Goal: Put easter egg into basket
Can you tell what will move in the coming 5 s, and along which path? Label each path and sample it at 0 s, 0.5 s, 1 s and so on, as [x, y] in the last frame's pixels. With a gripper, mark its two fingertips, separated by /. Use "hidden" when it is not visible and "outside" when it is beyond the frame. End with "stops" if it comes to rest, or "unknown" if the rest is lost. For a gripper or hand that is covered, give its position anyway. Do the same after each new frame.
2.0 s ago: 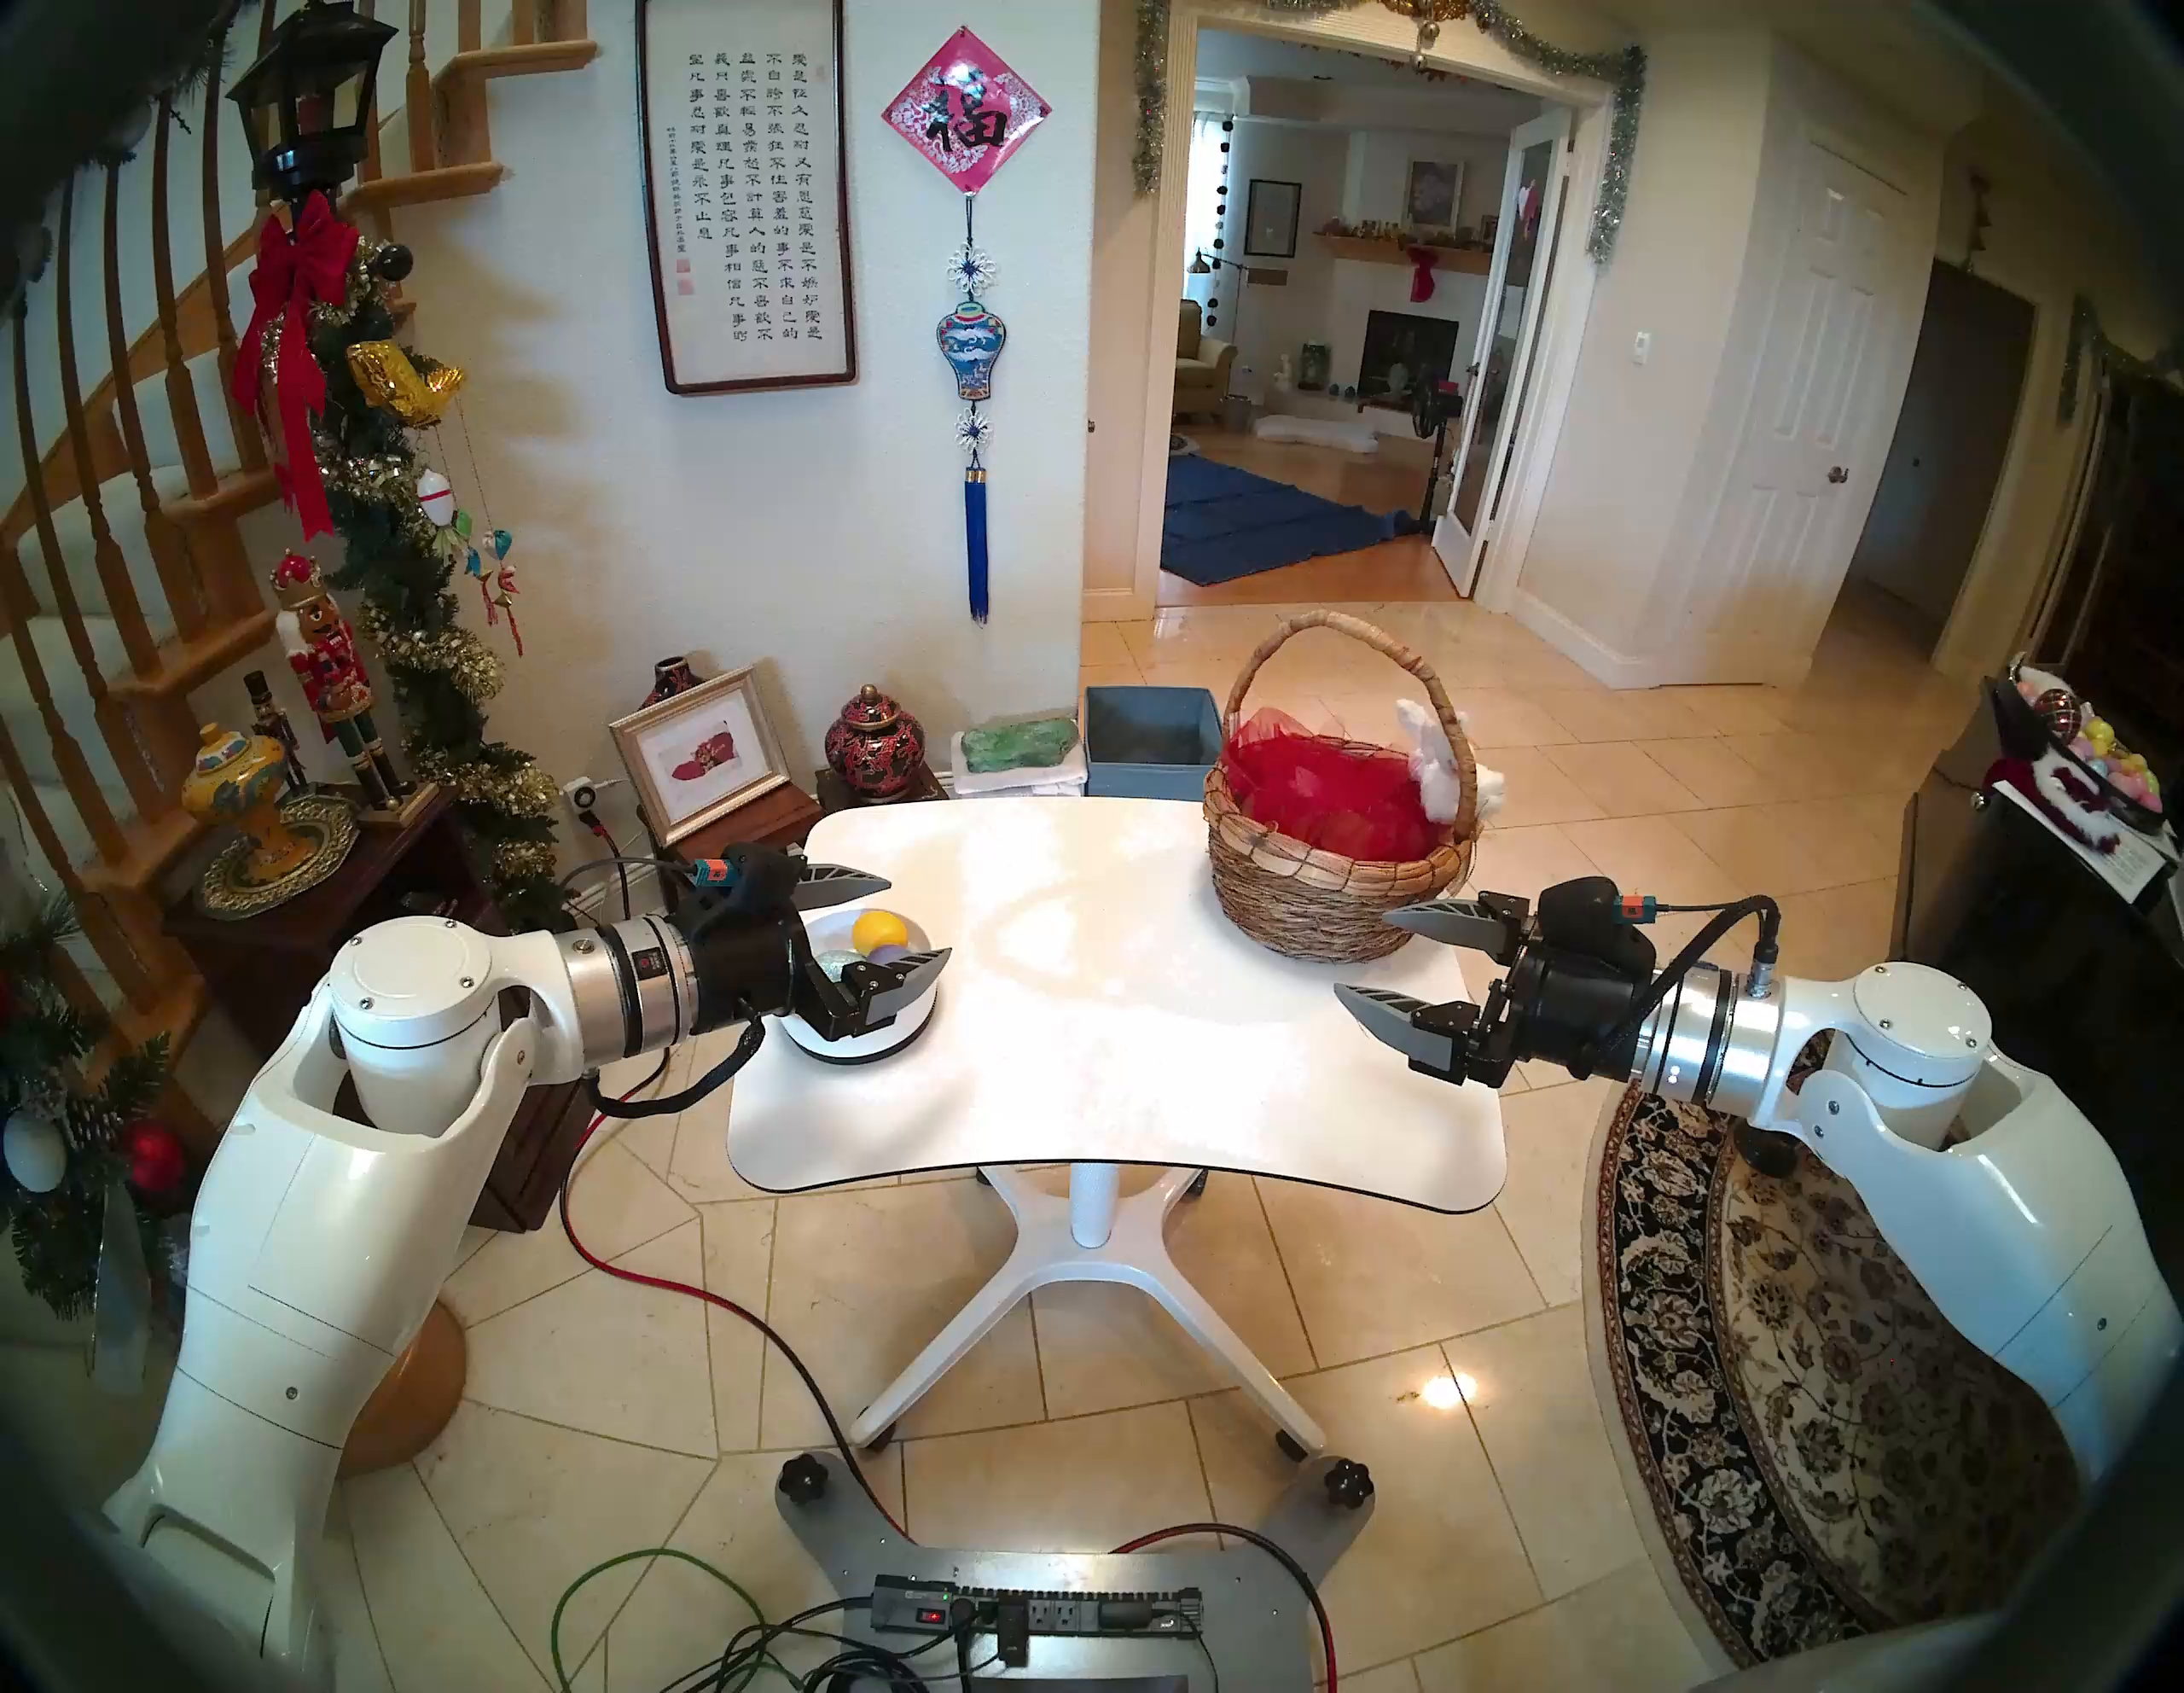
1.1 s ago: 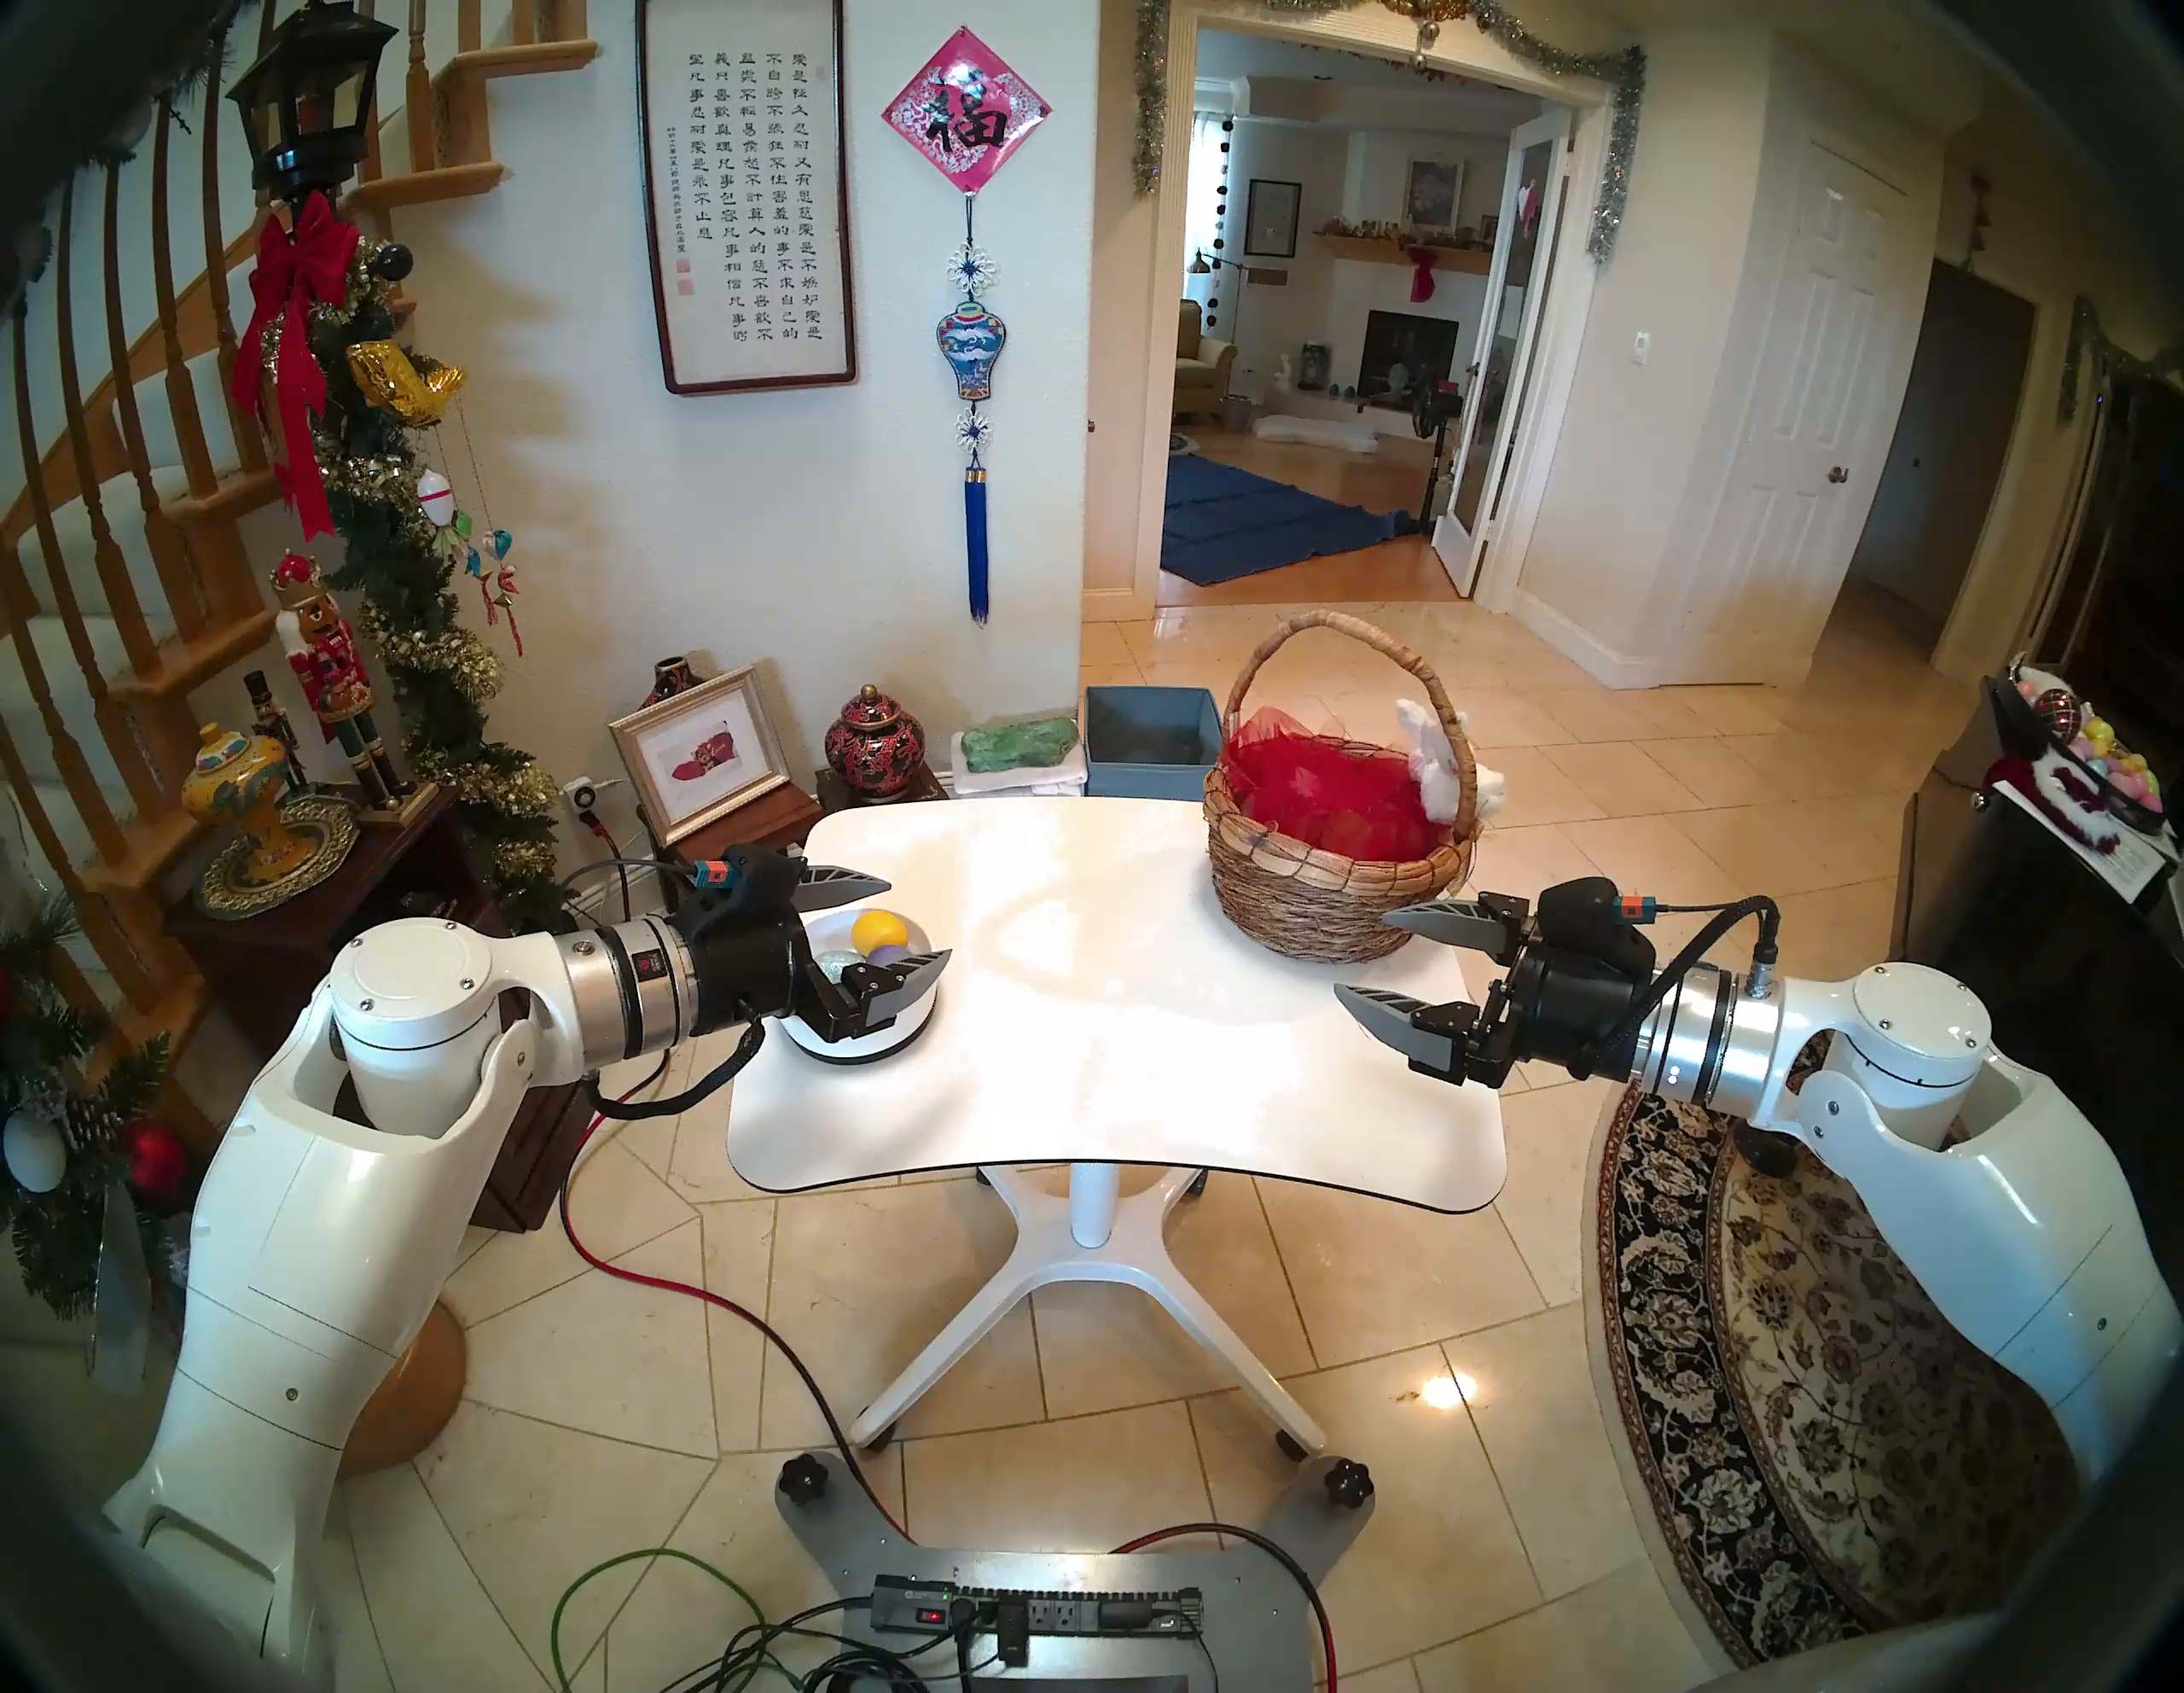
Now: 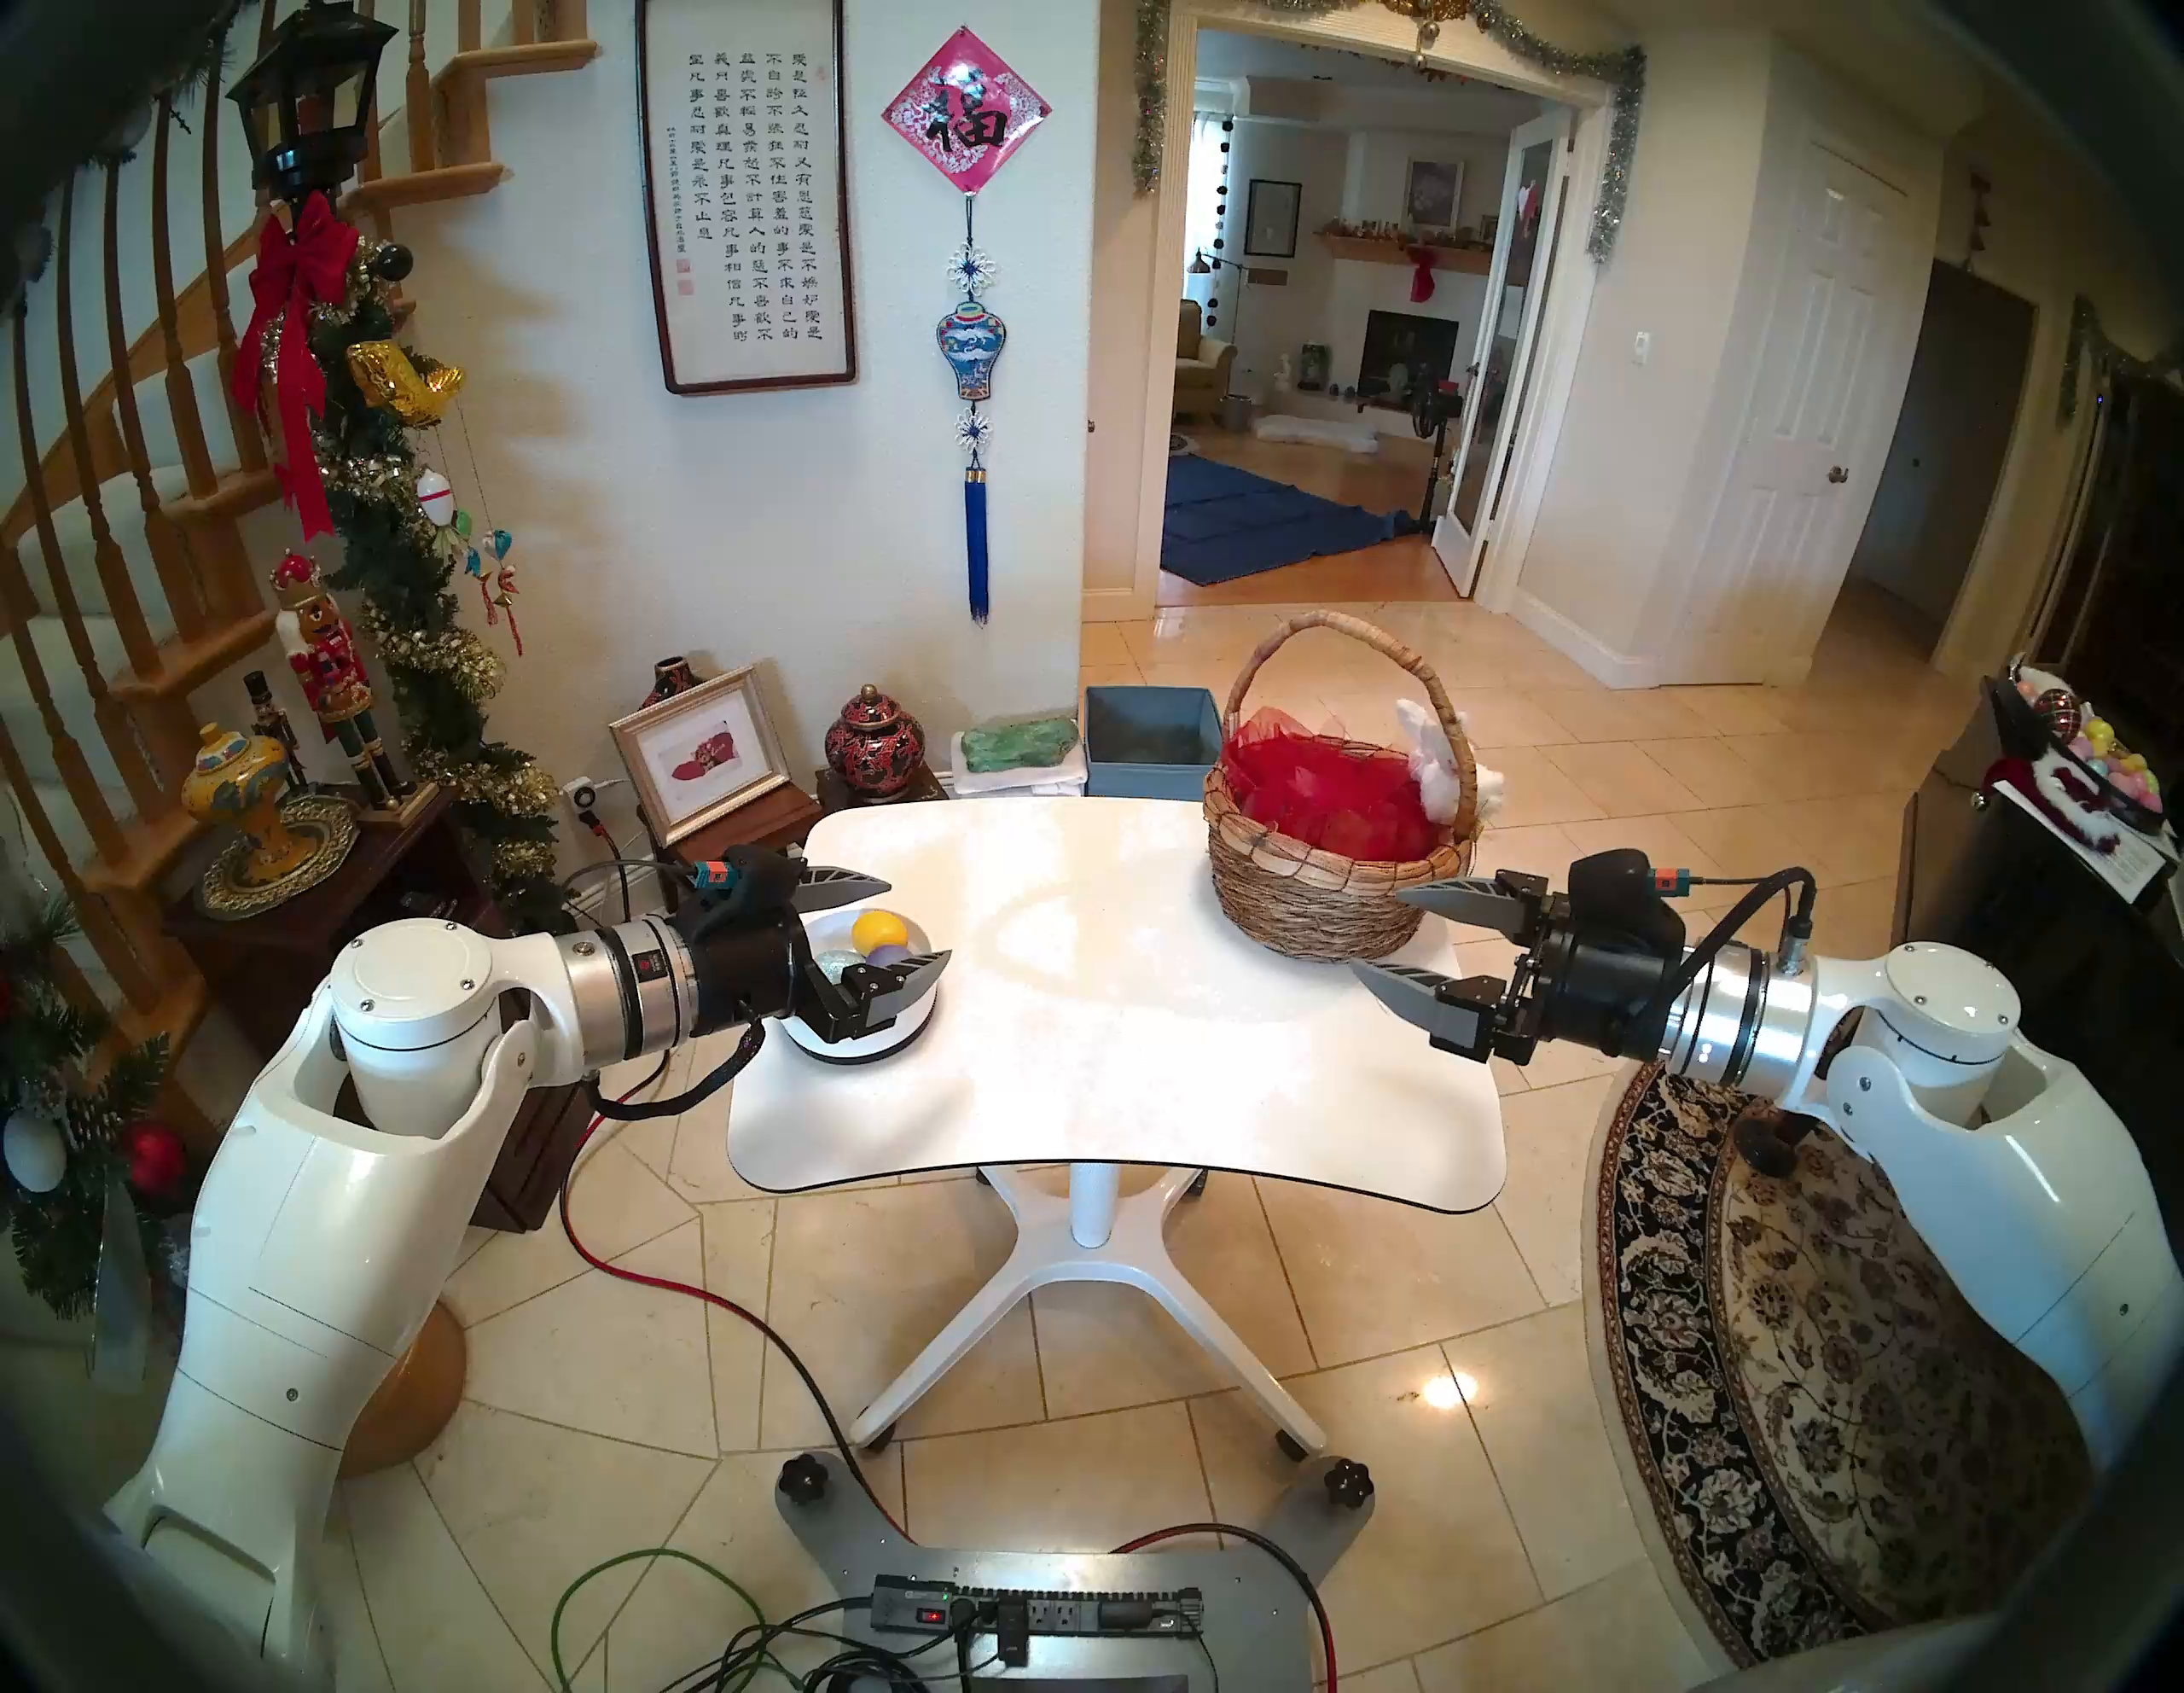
robot's right gripper: [1456, 915]/[1419, 982] [1516, 835]/[1479, 895] [1598, 747]/[1563, 789] [1577, 754]/[1538, 790] [1568, 731]/[1517, 765] [1563, 719]/[1506, 749] [1526, 720]/[1471, 748] [1489, 721]/[1434, 752] [1476, 705]/[1422, 739] [1481, 679]/[1428, 715] [1479, 674]/[1423, 710]

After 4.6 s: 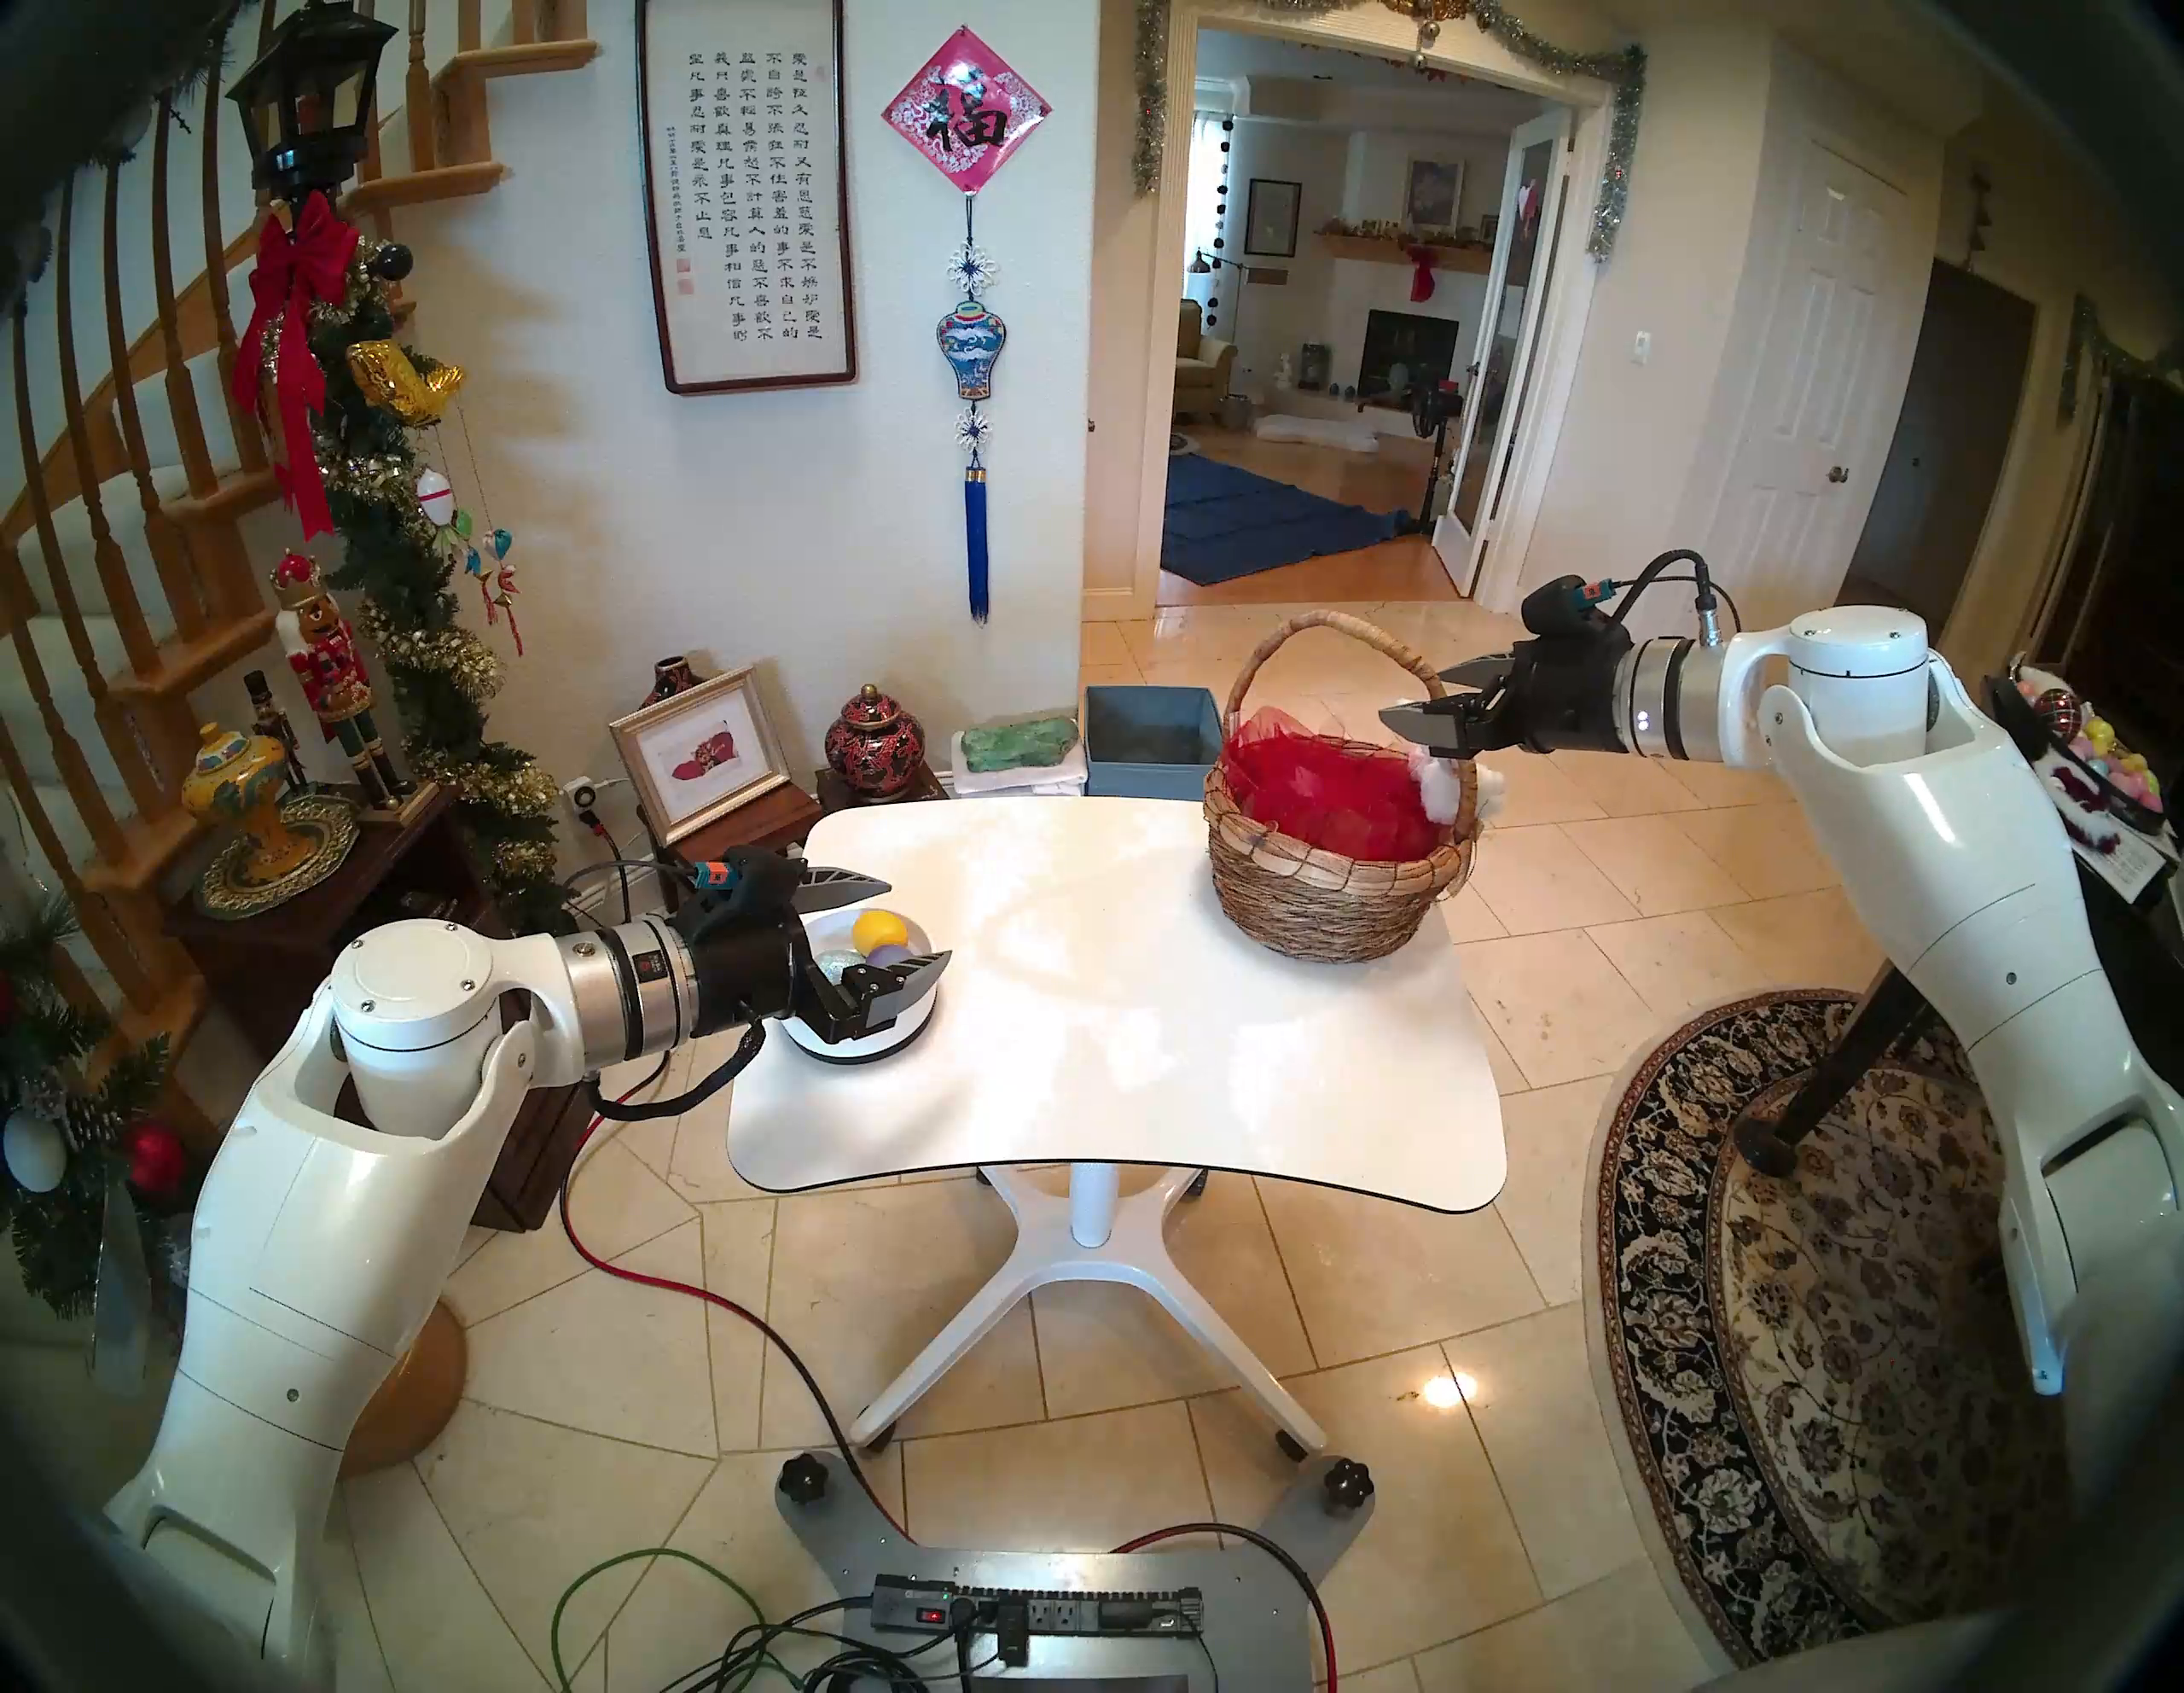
wicker basket with red lining: [1338, 812] [1338, 812] [1338, 812] [1338, 812] [1337, 814] [1332, 821] [1325, 828] [1314, 840] [1291, 844] [1259, 841] [1230, 840]
robot's right gripper: [1481, 678]/[1428, 714] [1481, 674]/[1423, 709] [1482, 685]/[1424, 718] [1473, 688]/[1418, 720] [1458, 699]/[1440, 709] [1446, 706]/[1443, 708] [1418, 698]/[1416, 700] [1397, 689]/[1395, 691] [1371, 681]/[1370, 682] [1337, 676]/[1335, 678] [1301, 681]/[1299, 683]

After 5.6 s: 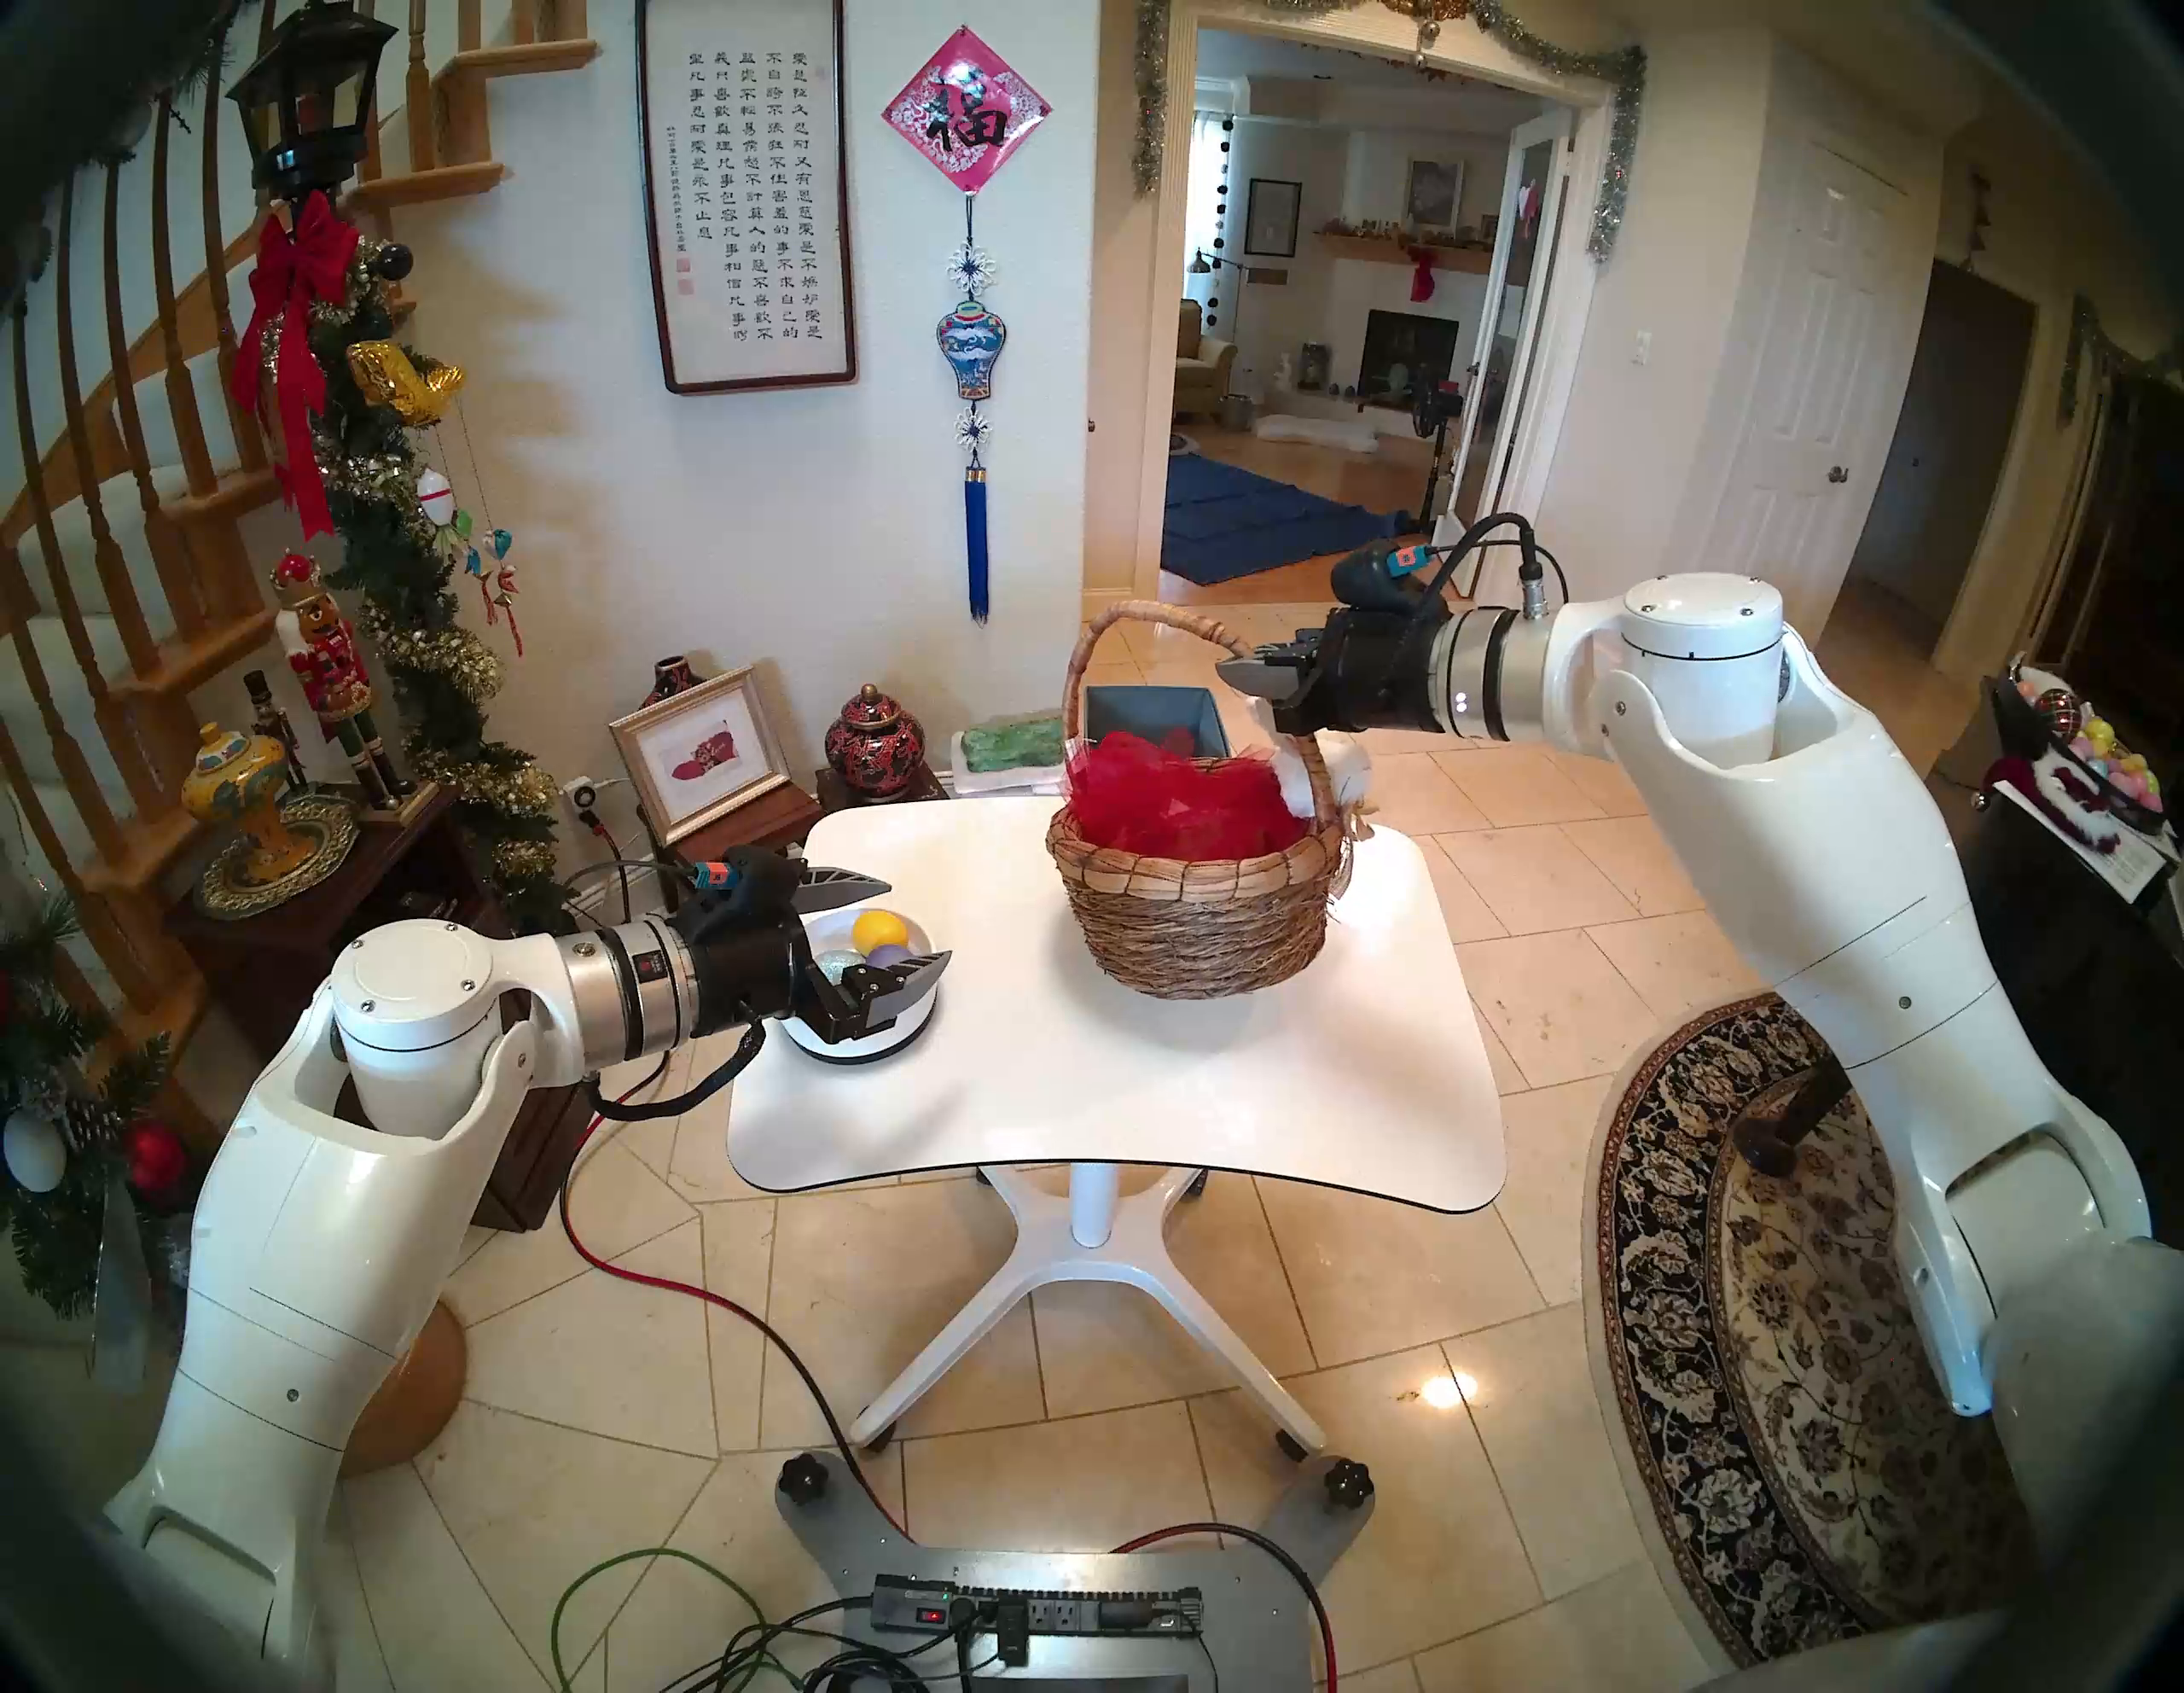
wicker basket with red lining: [1194, 829] [1164, 816] [1147, 810] [1131, 811] [1129, 839] [1130, 855] stops
robot's right gripper: [1266, 667]/[1265, 669] [1234, 658]/[1233, 659] [1210, 650]/[1209, 650] [1202, 655]/[1201, 656] [1201, 692]/[1199, 694] [1218, 713]/[1216, 714] [1204, 741]/[1203, 743] [1211, 753]/[1195, 767] [1240, 713]/[1182, 767] [1291, 737]/[1237, 798] [1373, 761]/[1322, 822]

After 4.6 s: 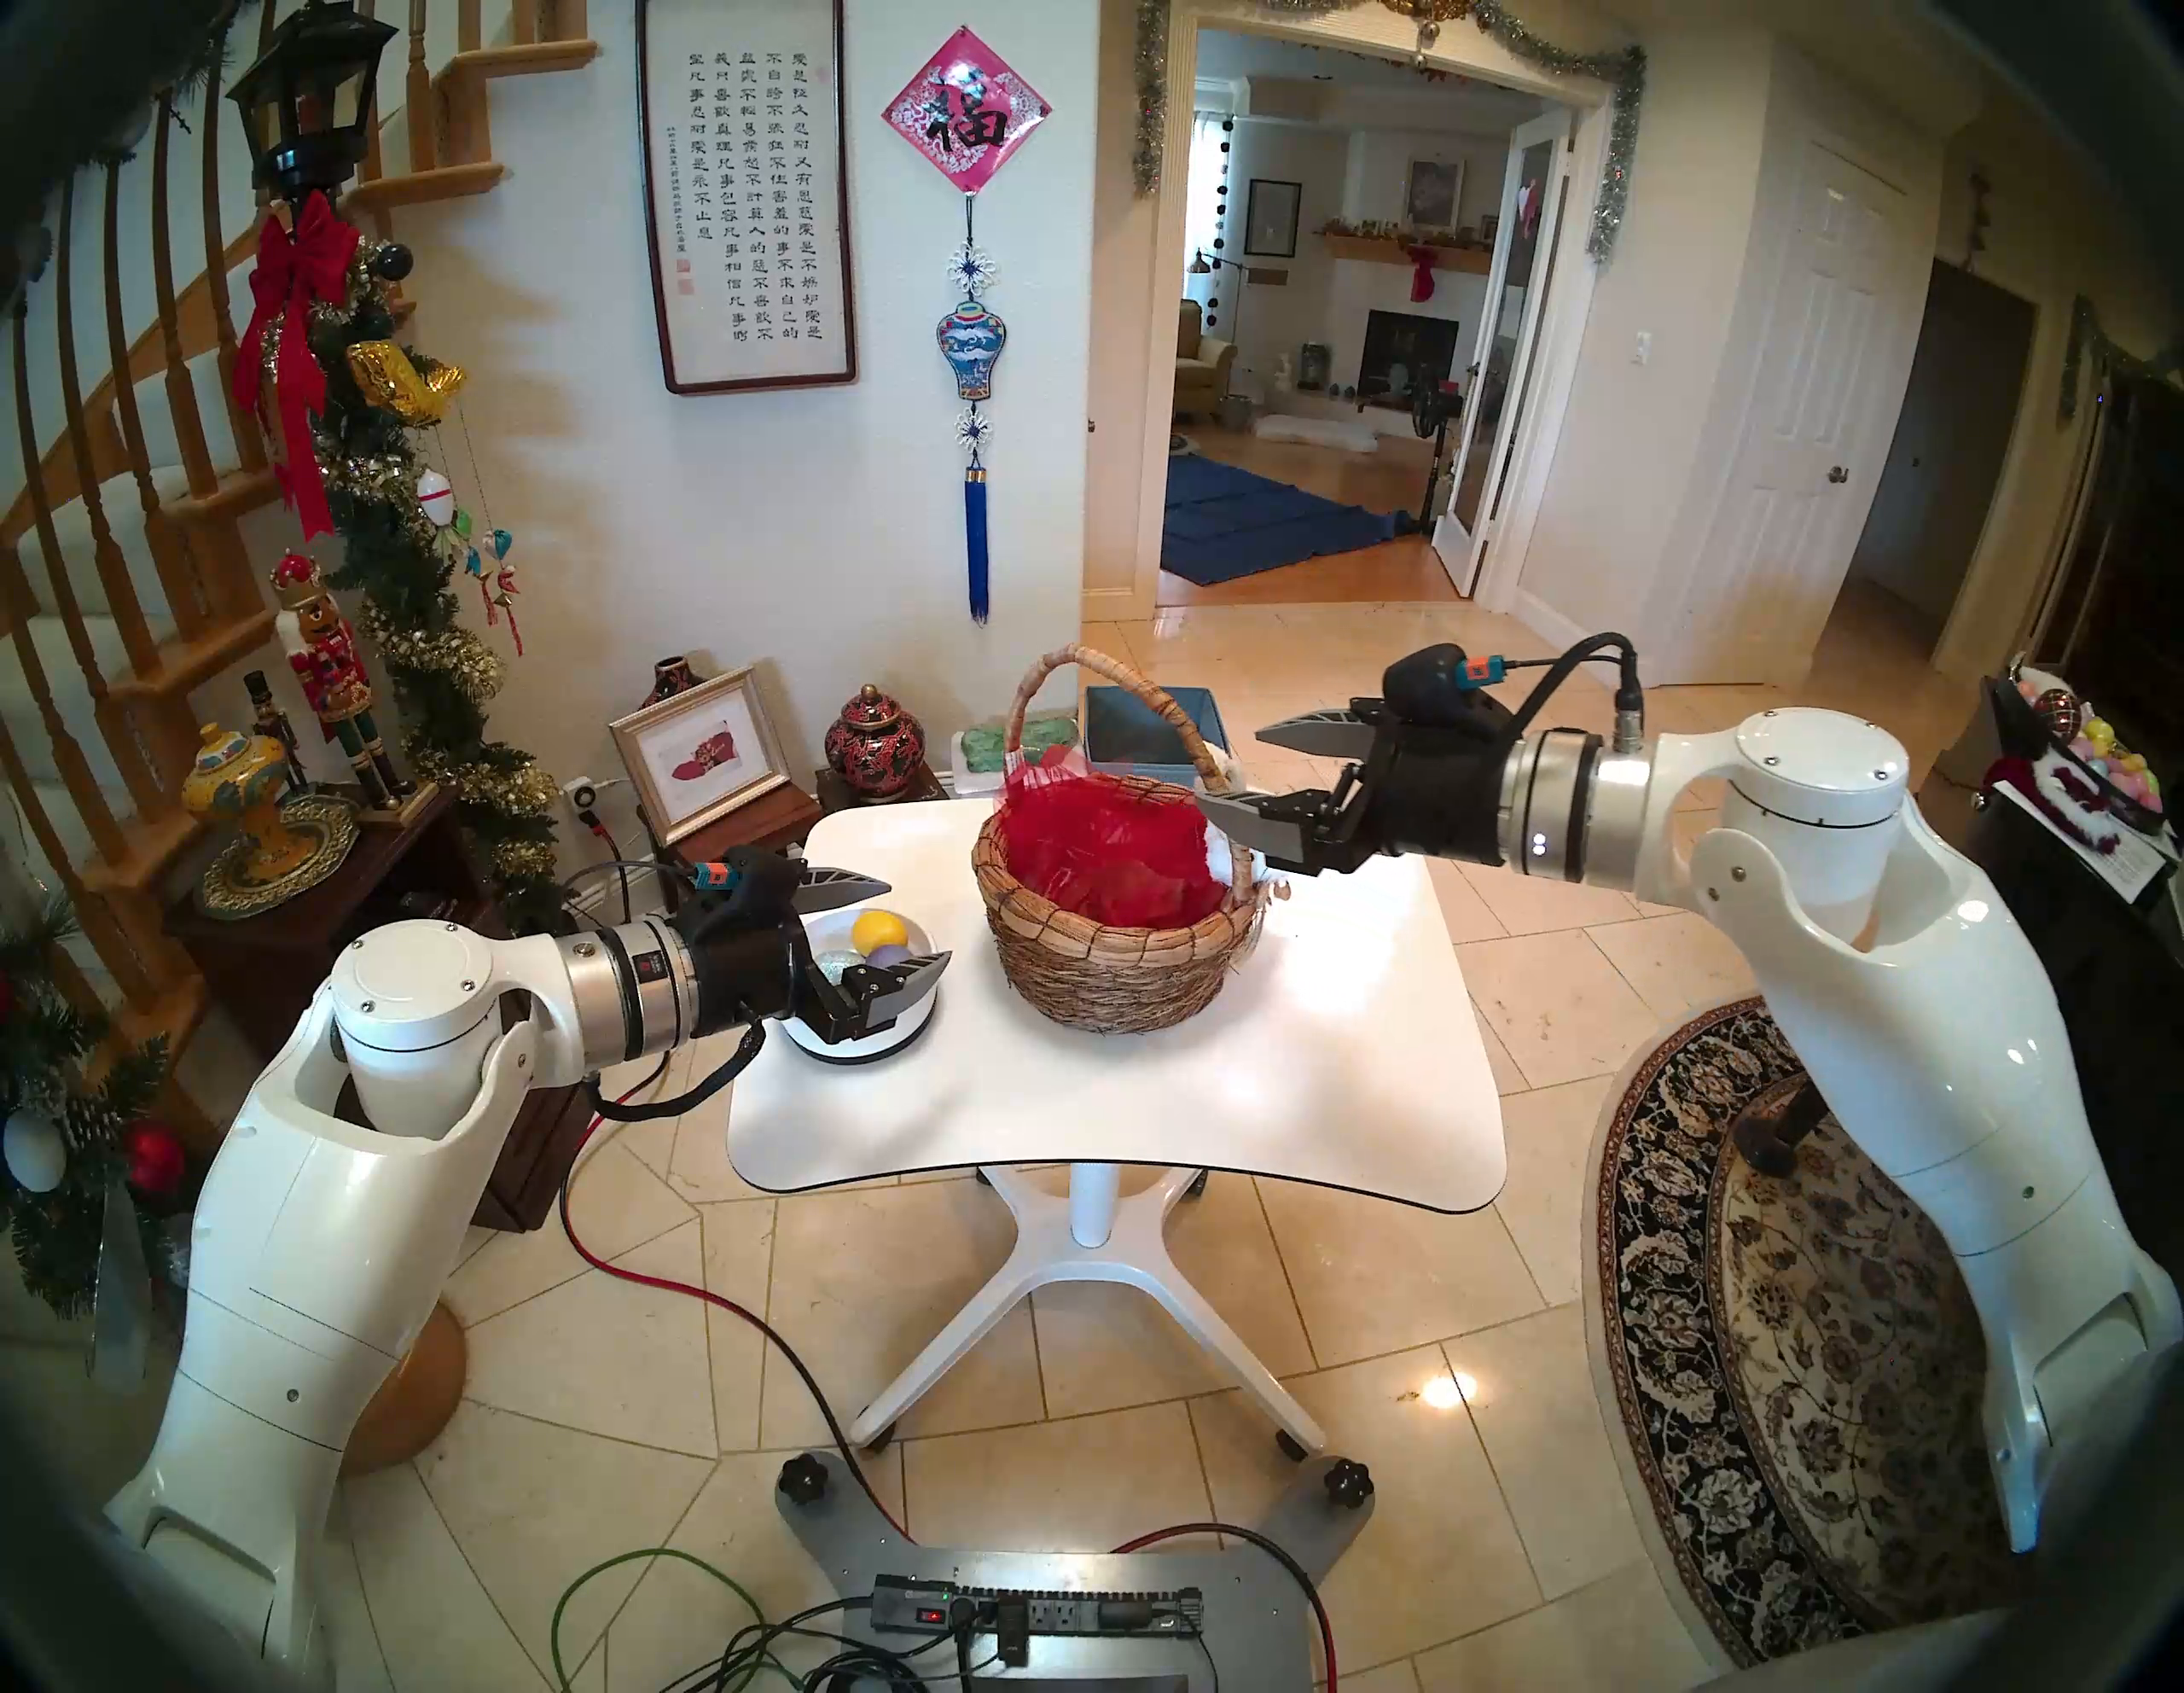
robot's right gripper: [1307, 743]/[1253, 804] [1382, 767]/[1332, 829] [1396, 796]/[1352, 858] stops

